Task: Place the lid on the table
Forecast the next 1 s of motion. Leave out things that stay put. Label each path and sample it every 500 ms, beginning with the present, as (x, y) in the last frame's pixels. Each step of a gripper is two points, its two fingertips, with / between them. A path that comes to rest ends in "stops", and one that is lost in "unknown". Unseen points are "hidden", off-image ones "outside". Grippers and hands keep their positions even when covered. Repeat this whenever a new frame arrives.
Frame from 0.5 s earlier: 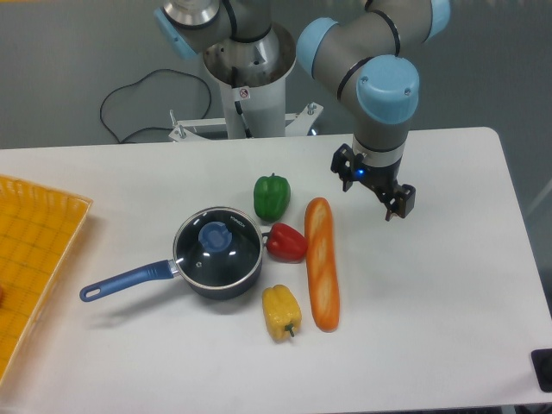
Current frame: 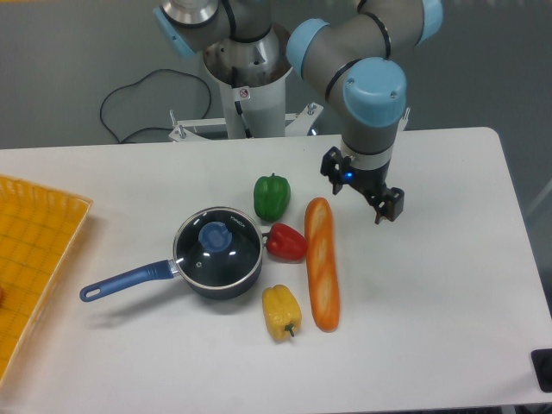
black two-finger gripper: (336, 193)/(378, 223) (312, 191)/(352, 223) (314, 195)/(354, 225)

